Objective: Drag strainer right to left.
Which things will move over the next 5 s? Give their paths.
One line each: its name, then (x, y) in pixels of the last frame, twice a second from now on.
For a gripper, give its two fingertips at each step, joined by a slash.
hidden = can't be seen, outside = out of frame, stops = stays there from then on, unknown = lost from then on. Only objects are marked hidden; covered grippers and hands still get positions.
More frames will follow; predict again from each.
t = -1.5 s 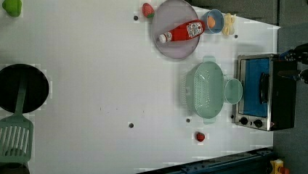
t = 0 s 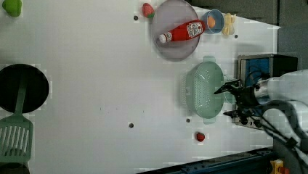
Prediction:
green oval strainer: (205, 90) (205, 90) (204, 91) (201, 92) (190, 92) (178, 94) (163, 93) (145, 93) (130, 91) (120, 94) (114, 96)
black two-finger gripper: (214, 93)/(223, 113) (204, 85)/(208, 106) (196, 89)/(196, 110) (192, 87)/(190, 109) (179, 88)/(177, 110) (166, 88)/(165, 111) (150, 88)/(148, 111) (130, 87)/(127, 110) (112, 85)/(111, 110) (100, 90)/(103, 115) (100, 91)/(105, 117)

